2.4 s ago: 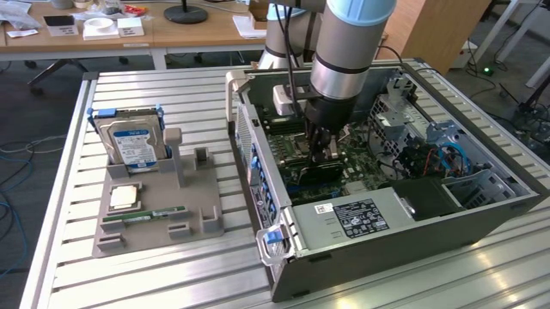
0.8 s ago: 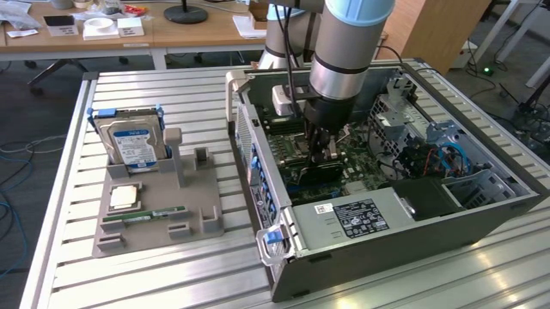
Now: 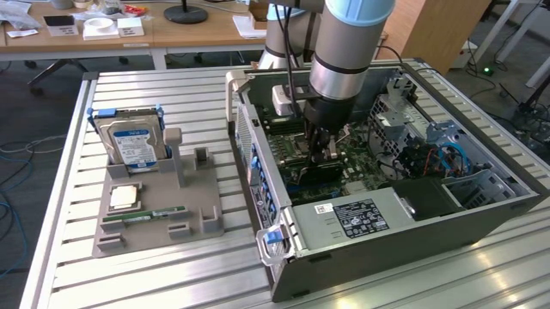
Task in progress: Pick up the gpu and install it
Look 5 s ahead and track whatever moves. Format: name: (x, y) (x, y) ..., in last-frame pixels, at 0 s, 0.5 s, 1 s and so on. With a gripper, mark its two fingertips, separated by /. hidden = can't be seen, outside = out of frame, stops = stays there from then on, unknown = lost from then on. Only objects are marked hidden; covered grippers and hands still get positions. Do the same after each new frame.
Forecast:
gripper: (311, 165)/(311, 166) (311, 163)/(312, 163) (313, 159)/(313, 159) (315, 156)/(315, 156) (315, 155)/(316, 155) (315, 155)/(316, 155) (315, 156)/(315, 156) (315, 156)/(315, 156) (316, 153)/(316, 153) (317, 151)/(317, 151) (318, 147)/(318, 147)

